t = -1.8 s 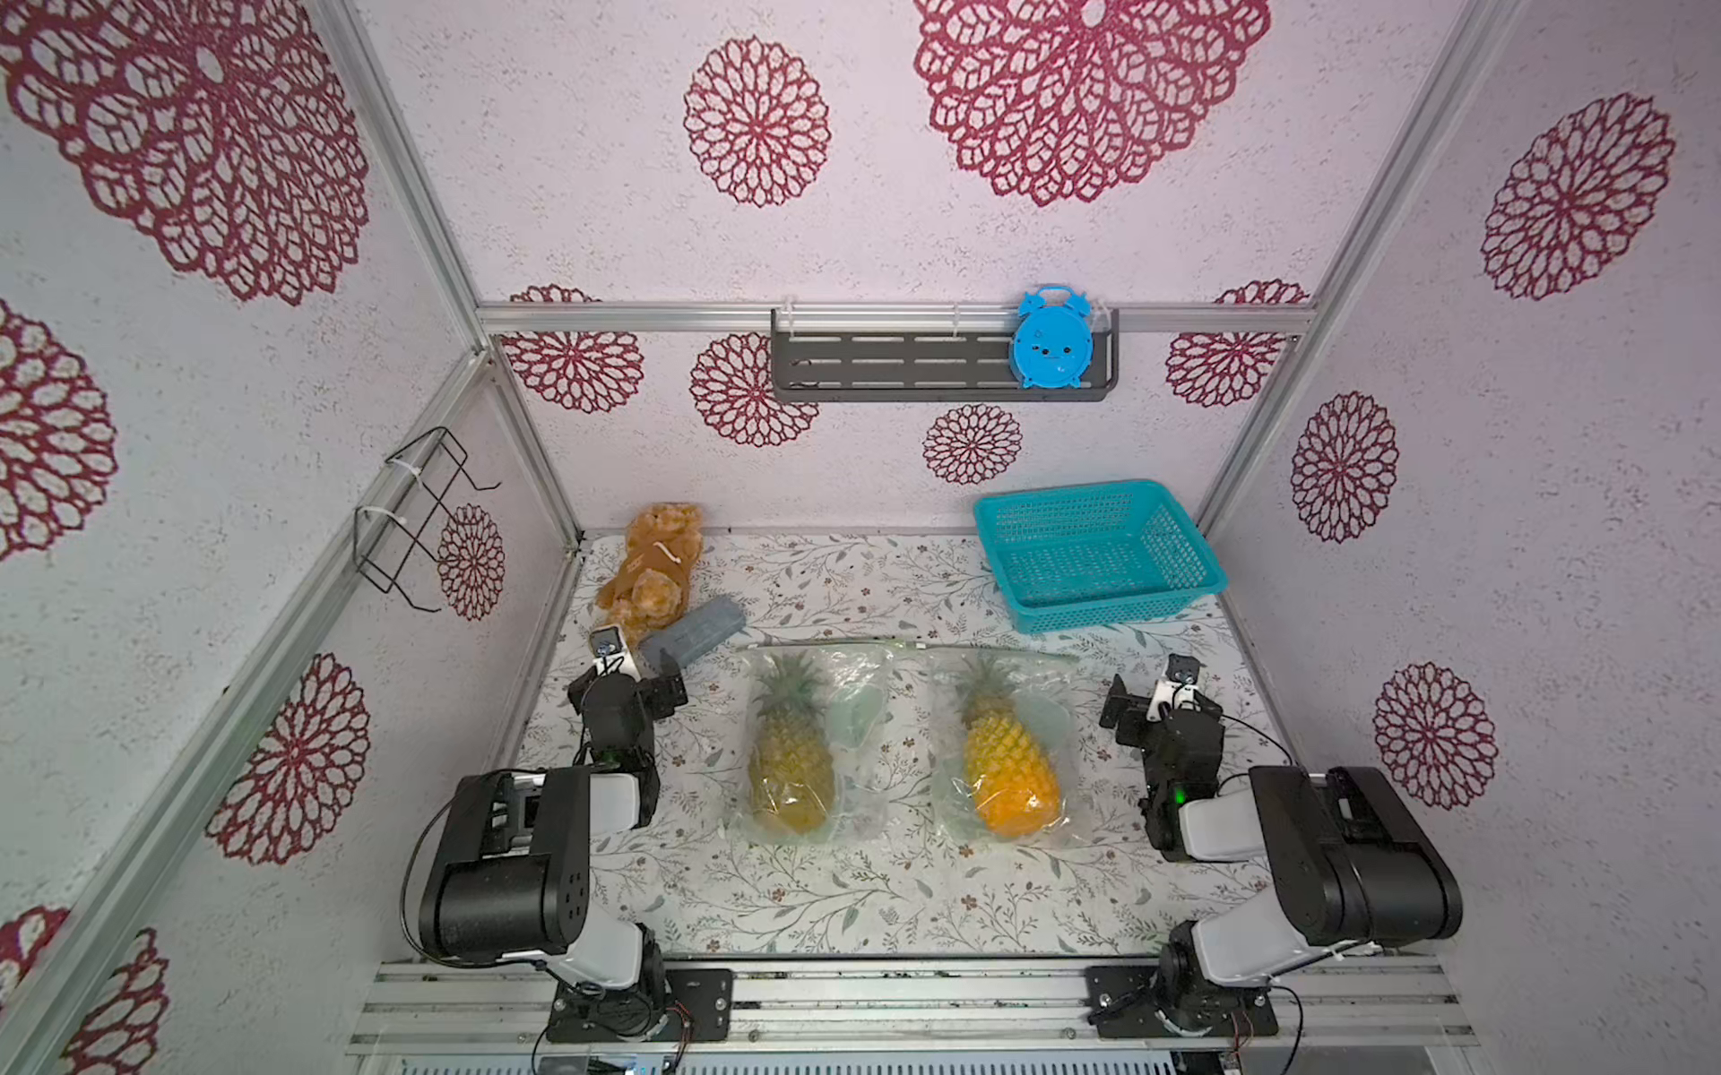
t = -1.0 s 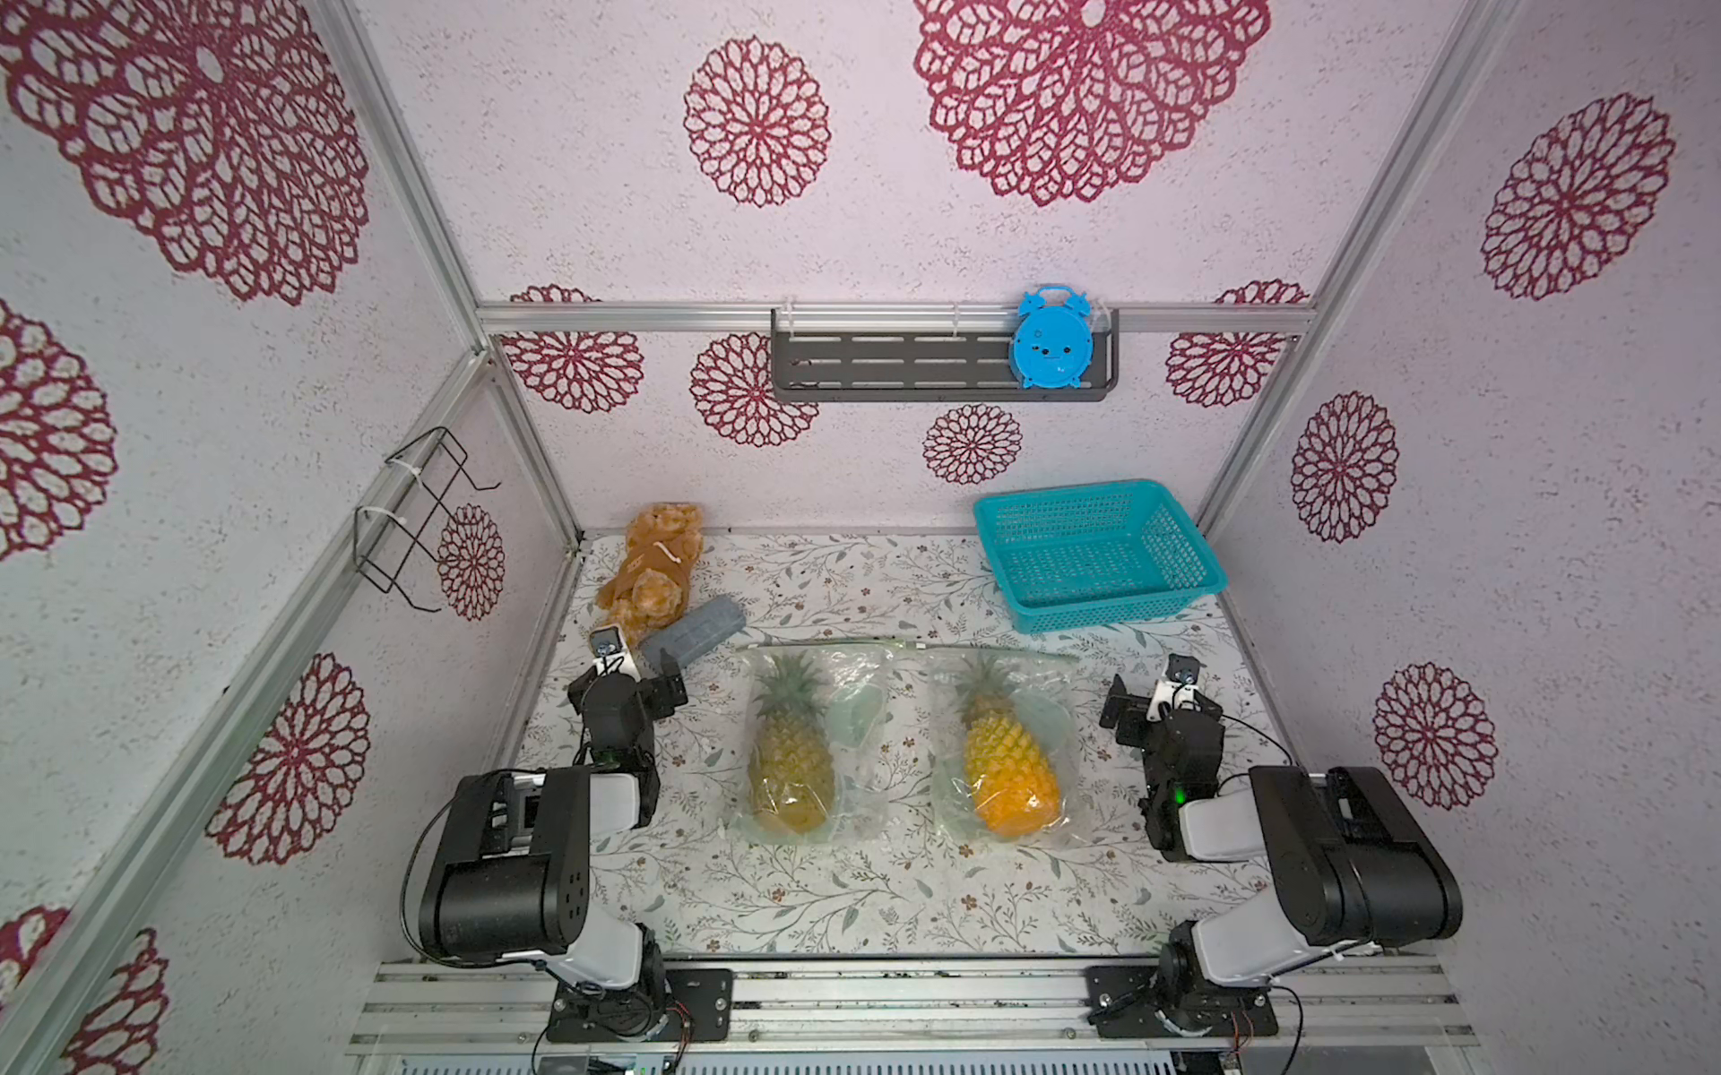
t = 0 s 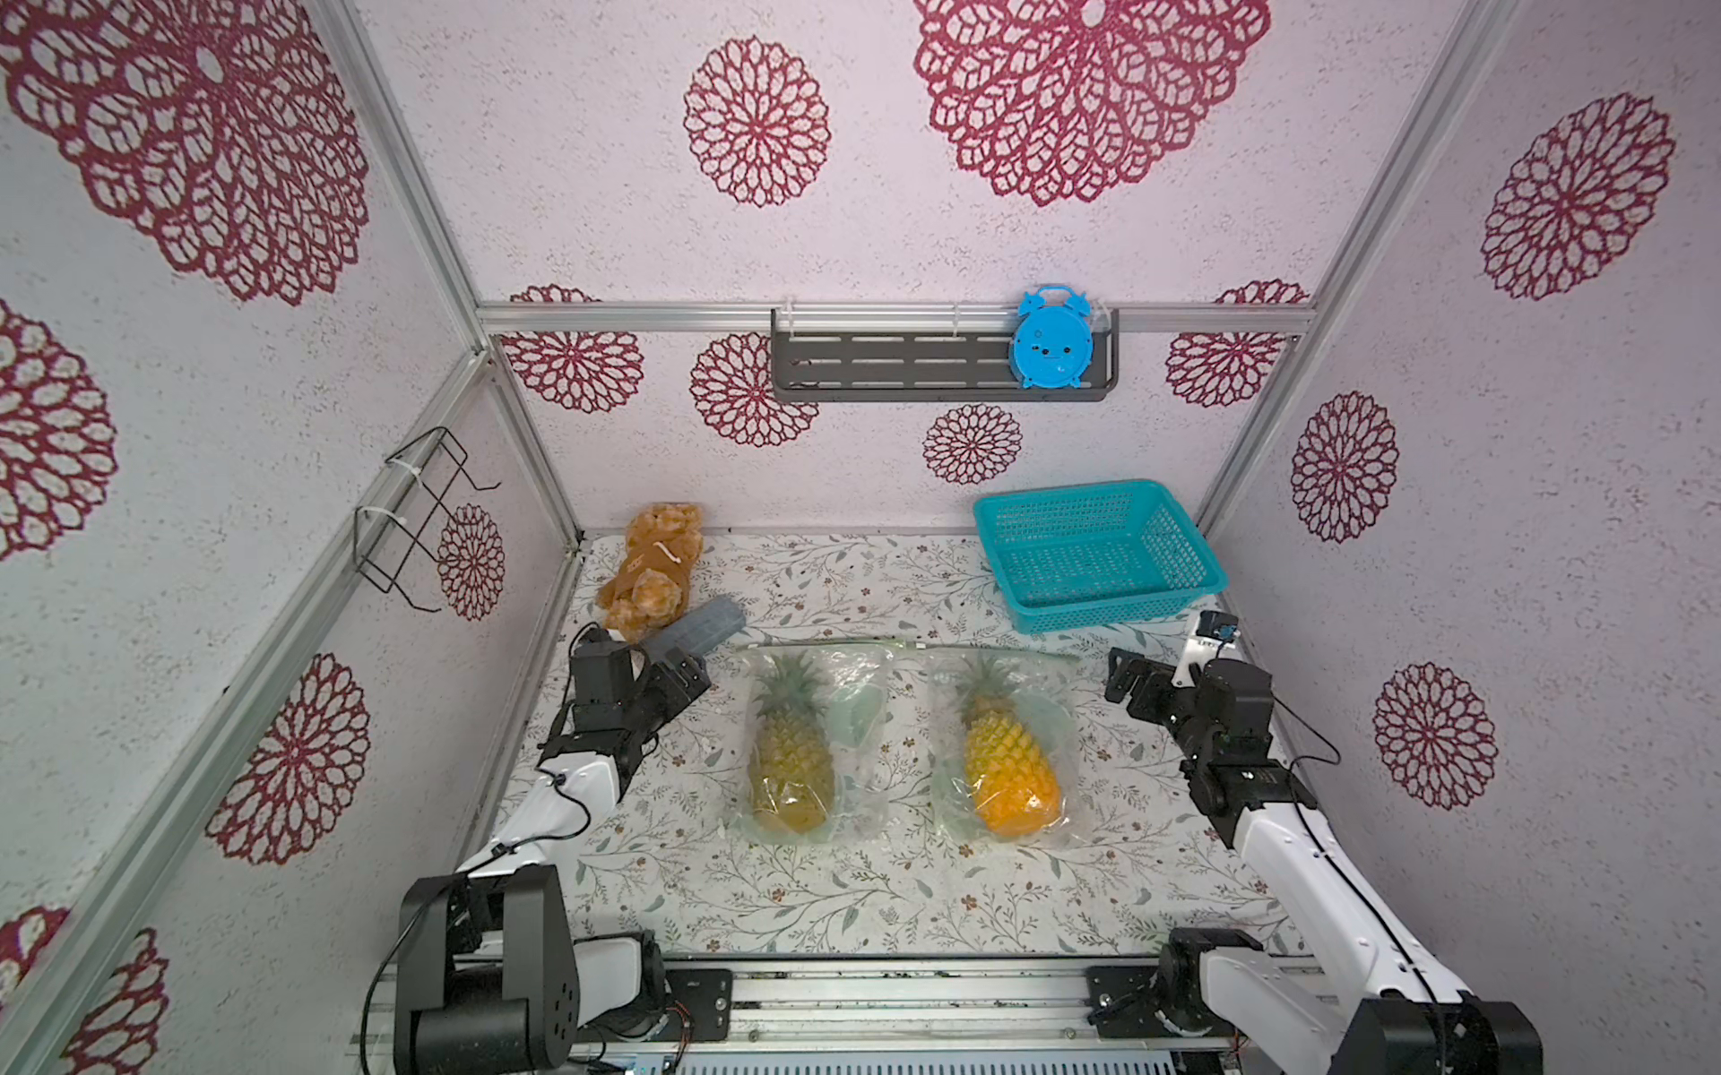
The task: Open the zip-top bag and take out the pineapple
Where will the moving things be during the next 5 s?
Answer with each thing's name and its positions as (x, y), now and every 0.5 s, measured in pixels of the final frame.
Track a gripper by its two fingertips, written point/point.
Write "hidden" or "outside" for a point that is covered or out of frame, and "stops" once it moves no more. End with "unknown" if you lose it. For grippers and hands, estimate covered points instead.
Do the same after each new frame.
yellow-green pineapple: (791, 755) (791, 755) (791, 755) (800, 755) (830, 752) (845, 749) (836, 737) (836, 739) (841, 732) (846, 723) (850, 720)
clear zip-top bag with green zipper: (812, 739) (812, 739) (812, 739) (815, 737) (828, 727) (837, 720) (831, 712) stops
robot's left gripper: (656, 701)/(701, 661) (725, 694)/(756, 659) (751, 668)/(767, 648) (765, 651)/(766, 650) (795, 623)/(796, 623) (824, 612)/(825, 612) (842, 620)/(843, 621) (841, 622)/(842, 623) (789, 617)/(823, 632) (739, 627)/(779, 639) (765, 626)/(789, 638)
robot's right gripper: (1111, 654)/(1176, 671) (1094, 661)/(1153, 678) (1084, 665)/(1142, 680) (1068, 670)/(1126, 683) (995, 643)/(1049, 638) (942, 615)/(974, 592) (911, 633)/(929, 607) (905, 638)/(905, 637) (903, 623)/(904, 622) (891, 620)/(891, 619) (886, 624)/(887, 623)

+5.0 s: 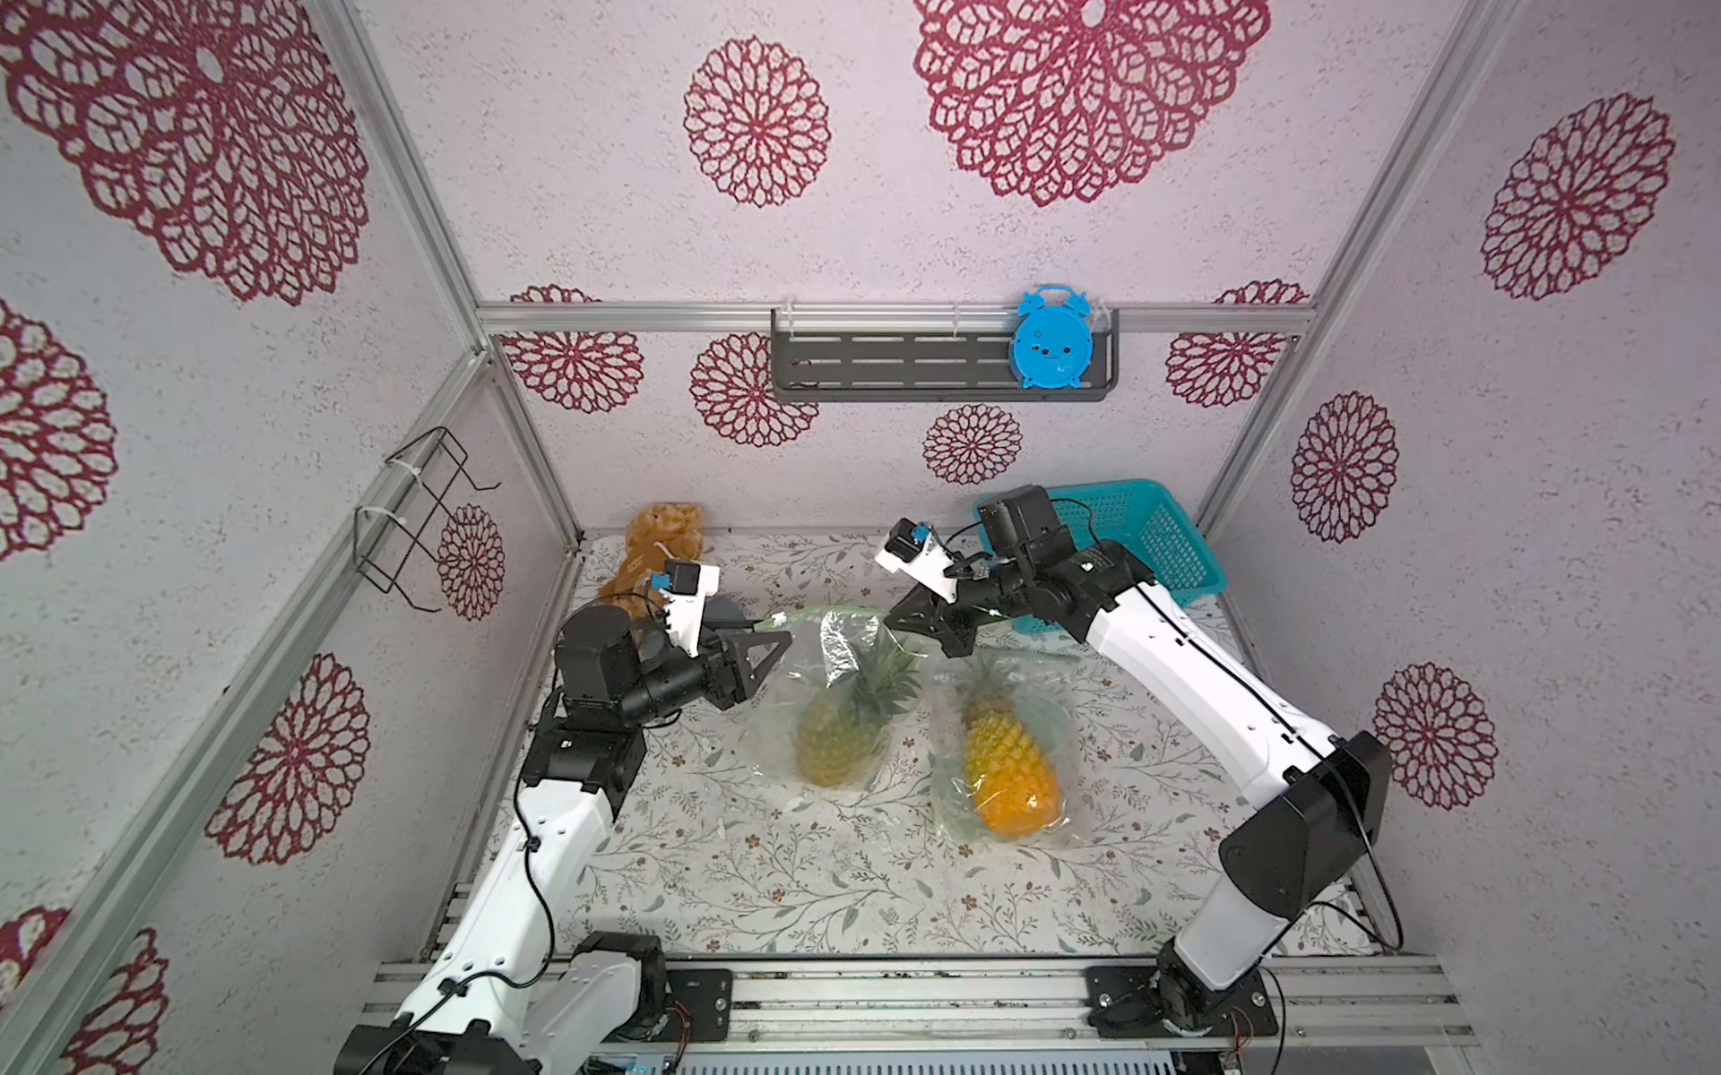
robot's left gripper: (765, 626)/(789, 638) (778, 630)/(779, 630) (778, 633)/(779, 633) (786, 635)/(787, 635) (786, 636)/(787, 637) (786, 637)/(787, 637) (783, 639)/(783, 639) (770, 639)/(771, 640) (762, 639)/(763, 639) stops
robot's right gripper: (887, 624)/(887, 623) (884, 623)/(885, 621) (864, 621)/(869, 604) (802, 628)/(804, 607) (786, 629)/(787, 607) (779, 628)/(780, 611) (779, 628)/(779, 623) (775, 628)/(776, 623) (782, 629)/(783, 623) (818, 628)/(819, 623) (859, 630)/(860, 625)

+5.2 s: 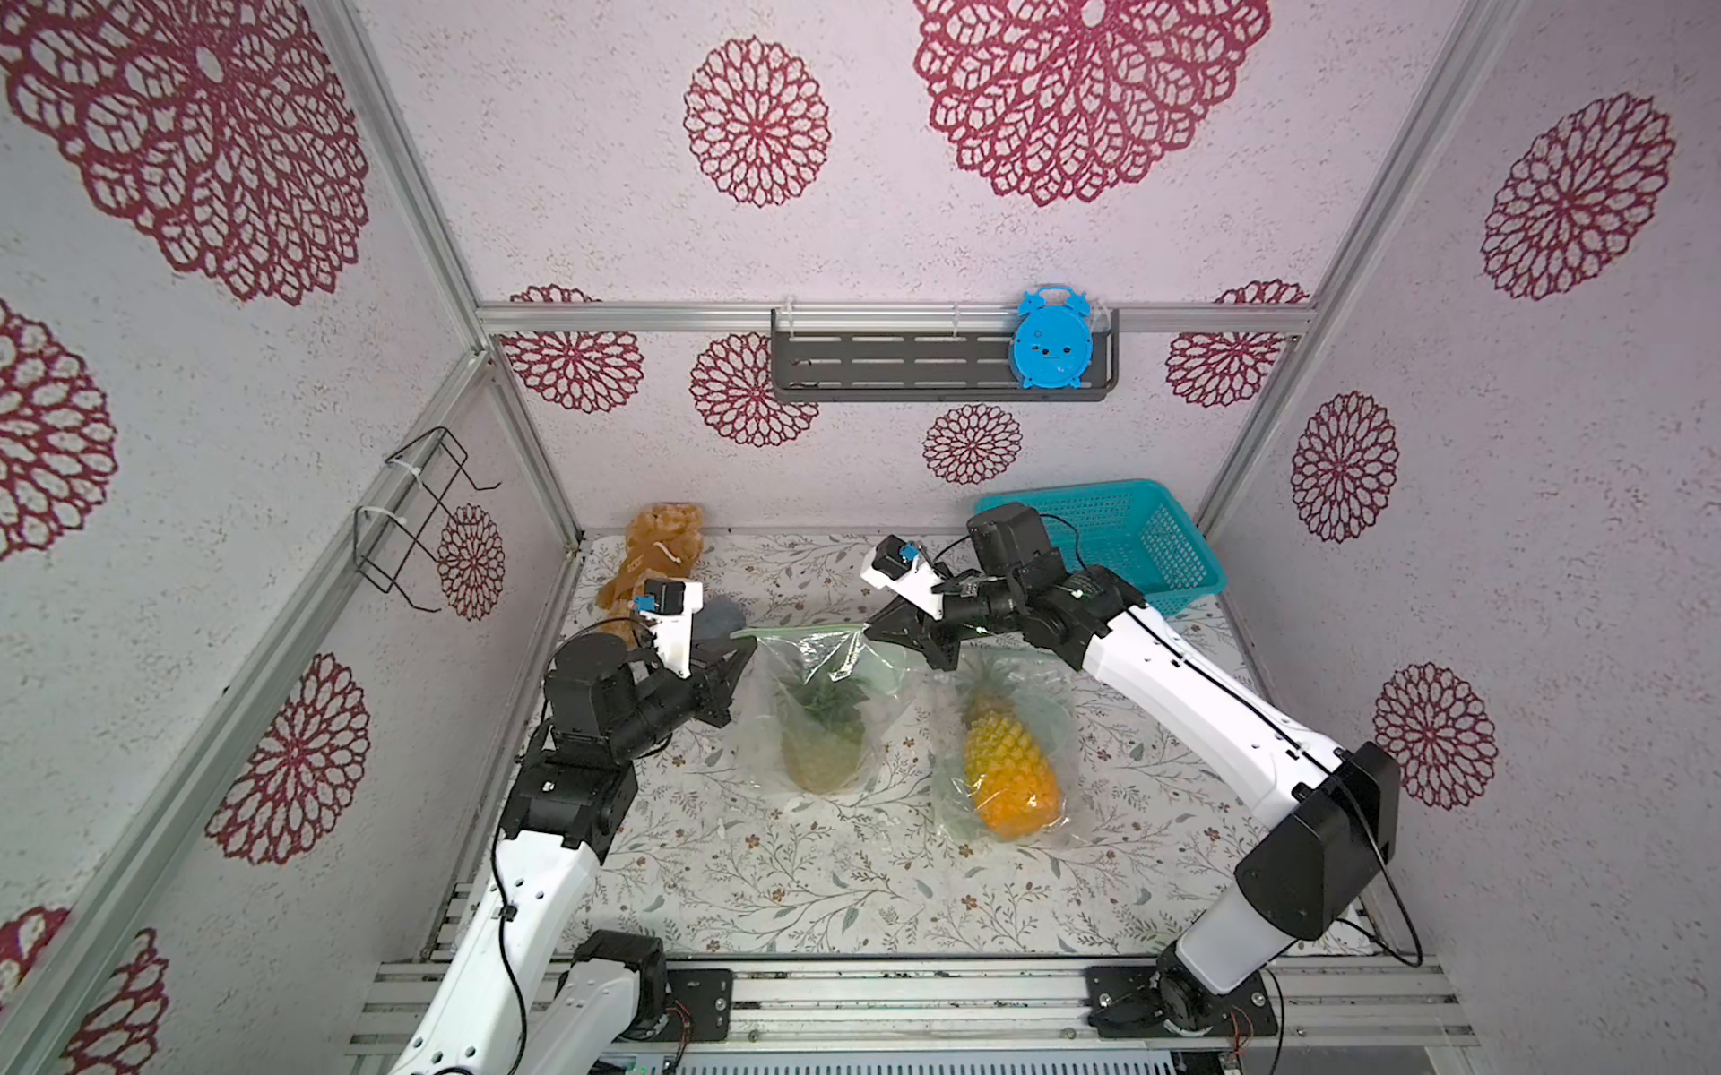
robot's left gripper: (749, 639)/(750, 640) (745, 640)/(746, 640) (742, 639)/(743, 639) (740, 638)/(741, 639) (754, 642)/(755, 643) (770, 646)/(770, 646) (777, 659)/(778, 659) stops
robot's right gripper: (870, 632)/(872, 627) (907, 637)/(909, 632) (932, 640)/(934, 635) (940, 637)/(942, 633) (937, 647)/(939, 643) (926, 650)/(927, 645) (922, 667)/(923, 662) (927, 686)/(928, 682) (906, 667)/(915, 643) (842, 665)/(851, 641) (825, 679)/(837, 648)

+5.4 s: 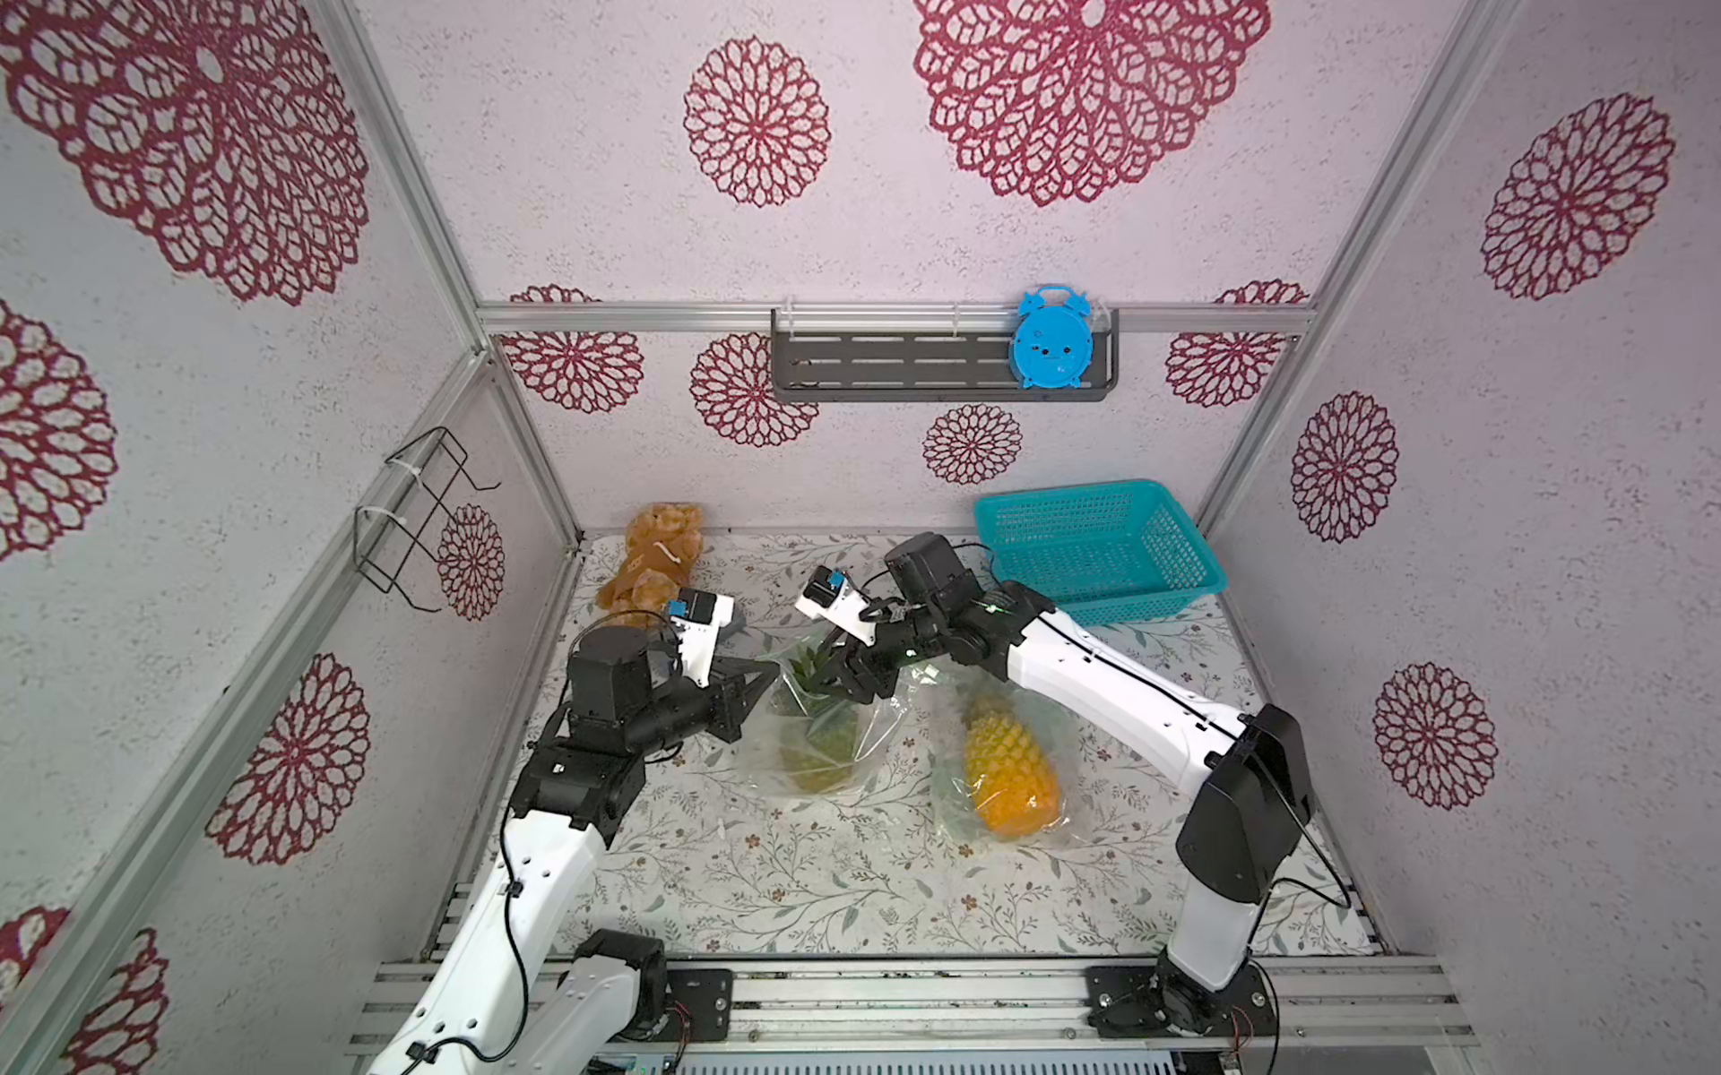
yellow-green pineapple: (820, 726) (822, 726) (823, 726) (831, 713) (842, 671) (833, 646) (819, 626) (812, 623) (817, 635) (827, 644) (845, 641)
clear zip-top bag with green zipper: (828, 715) (827, 716) (826, 718) (836, 707) (843, 659) (830, 632) (820, 612) (817, 610) (809, 627) (801, 641) (797, 655)
robot's left gripper: (778, 669)/(779, 669) (776, 668)/(777, 668) (766, 663)/(777, 667) (699, 650)/(738, 648) (659, 668)/(692, 639) (672, 657)/(700, 621) (681, 657)/(704, 620) (697, 637)/(707, 616) (701, 631)/(701, 630) (682, 659)/(683, 659) (680, 683)/(681, 683)
robot's right gripper: (808, 688)/(820, 655) (802, 684)/(812, 660) (806, 674)/(809, 669) (826, 658)/(829, 653) (856, 611)/(860, 607) (848, 579)/(853, 575) (840, 542)/(844, 538) (832, 538)/(835, 534) (831, 545)/(835, 540) (841, 577)/(845, 573) (873, 561)/(877, 557)

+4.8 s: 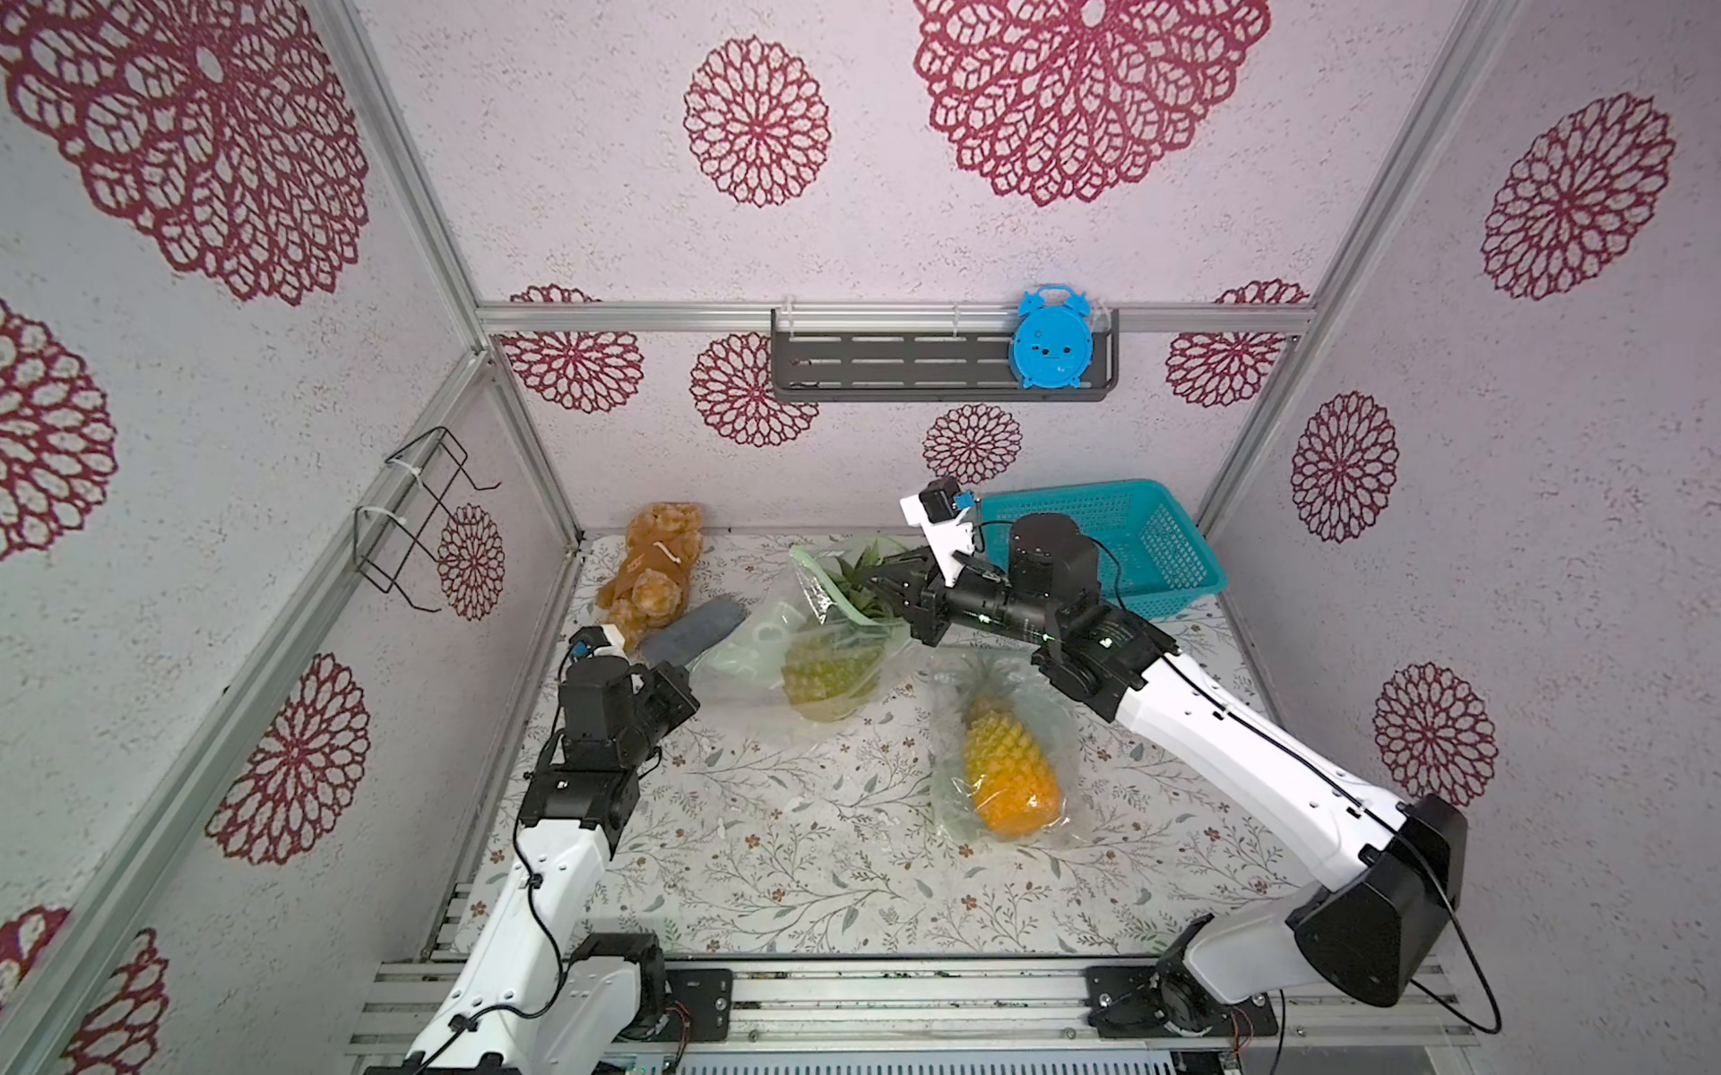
yellow-green pineapple: (836, 648) (857, 633) (872, 620) (886, 610) (894, 606) (899, 605) (902, 608) (889, 610) (890, 608) (911, 595) (950, 589)
clear zip-top bag with green zipper: (796, 648) (799, 666) (801, 681) (804, 690) (800, 691) (793, 697) (799, 703) (807, 704) (808, 706) (800, 703) (786, 714)
robot's left gripper: (681, 673)/(682, 672) (680, 686)/(682, 685) (678, 695)/(679, 694) (677, 701)/(678, 700) (664, 703)/(665, 702) (662, 708)/(663, 707) (680, 705)/(681, 704) (692, 708)/(693, 707) (689, 711)/(690, 710) (673, 716)/(674, 716) (649, 711)/(650, 710)
robot's right gripper: (861, 571)/(865, 567) (883, 551)/(888, 547) (900, 539)/(905, 534) (916, 529)/(921, 525) (936, 533)/(941, 529) (949, 526)/(954, 522) (937, 529)/(941, 525) (909, 524)/(913, 519) (931, 519)/(935, 514) (964, 516)/(969, 511) (993, 502)/(999, 498)

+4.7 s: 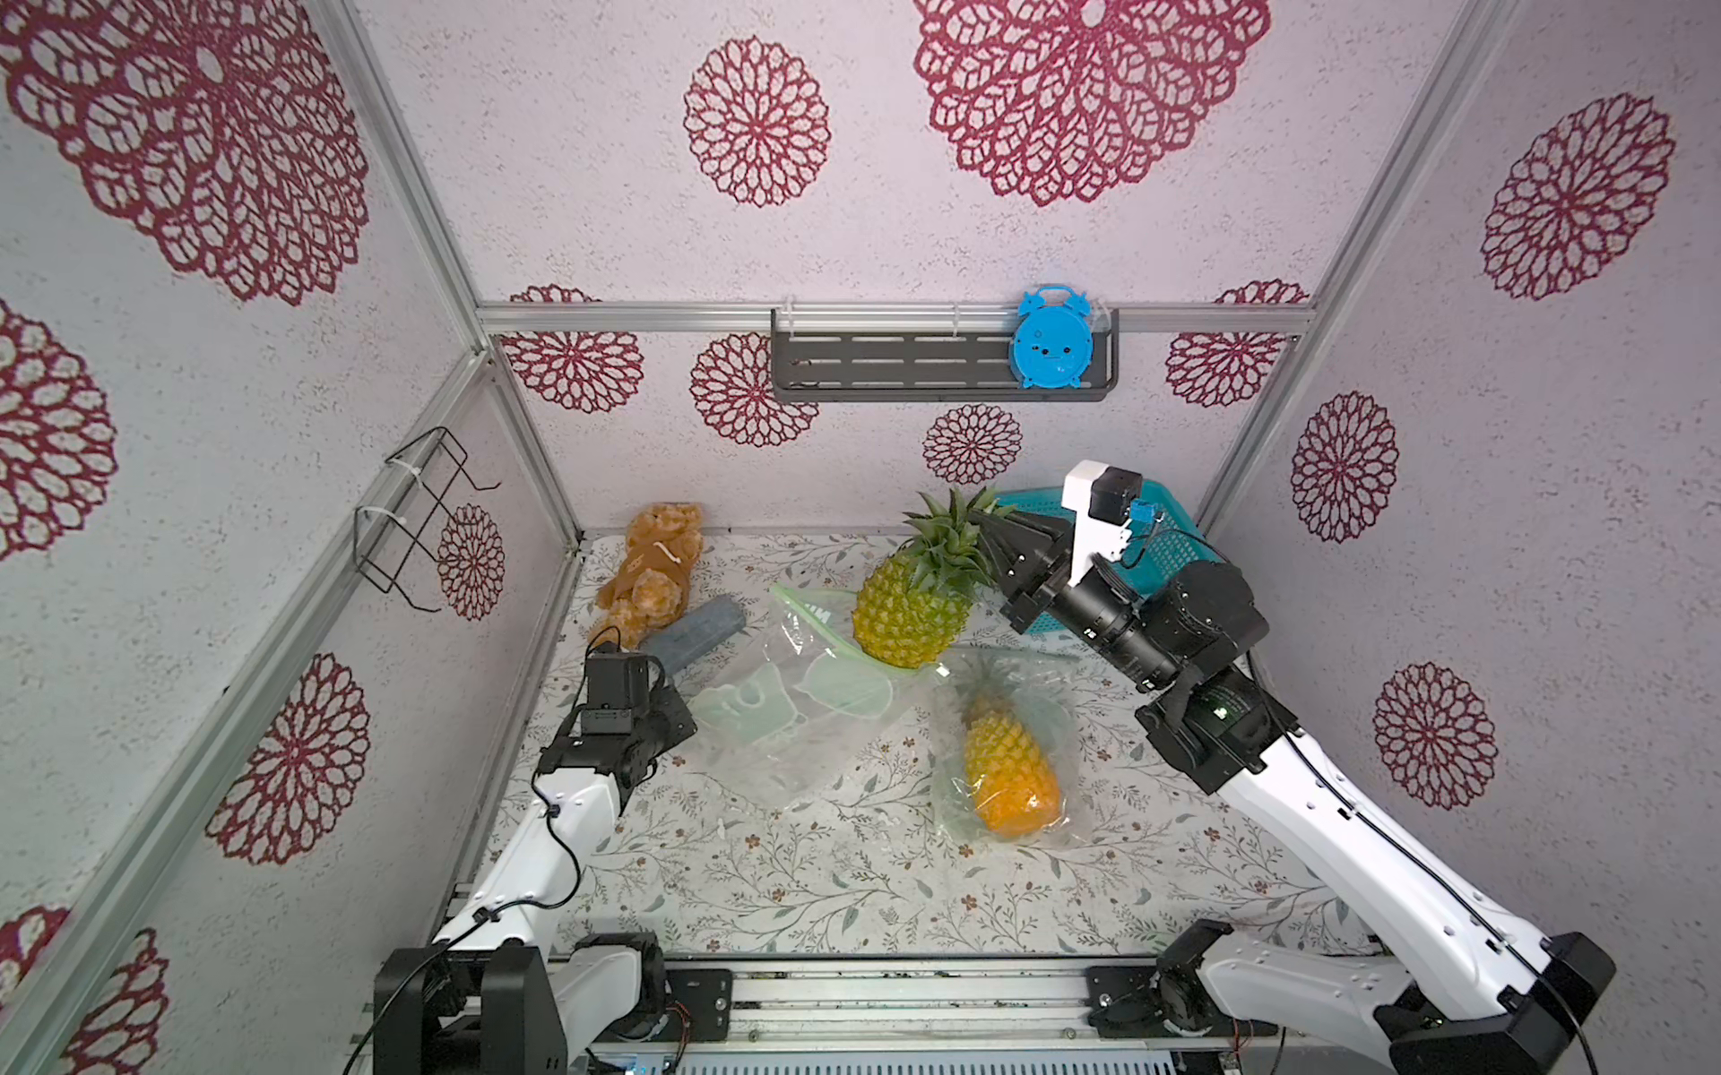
yellow-green pineapple: (920, 589) (965, 589) (1006, 586) (1030, 572) (1065, 537) (1090, 529) (1112, 514) (1123, 506) (1132, 518) stops
clear zip-top bag with green zipper: (796, 701) (781, 720) (764, 734) (769, 761) stops
robot's left gripper: (668, 716)/(669, 716) (646, 713)/(647, 713) (627, 680)/(629, 679) (642, 692)/(643, 691) stops
robot's right gripper: (972, 511)/(977, 507) (999, 501)/(1005, 497) (1036, 494)/(1043, 492) (1064, 476)/(1069, 475) (1108, 450)/(1113, 450) (1145, 444)/(1150, 445) (1155, 436)/(1161, 437) (1161, 428)/(1166, 428) (1170, 443)/(1176, 444) (1172, 457)/(1178, 458) (1172, 461)/(1184, 464)

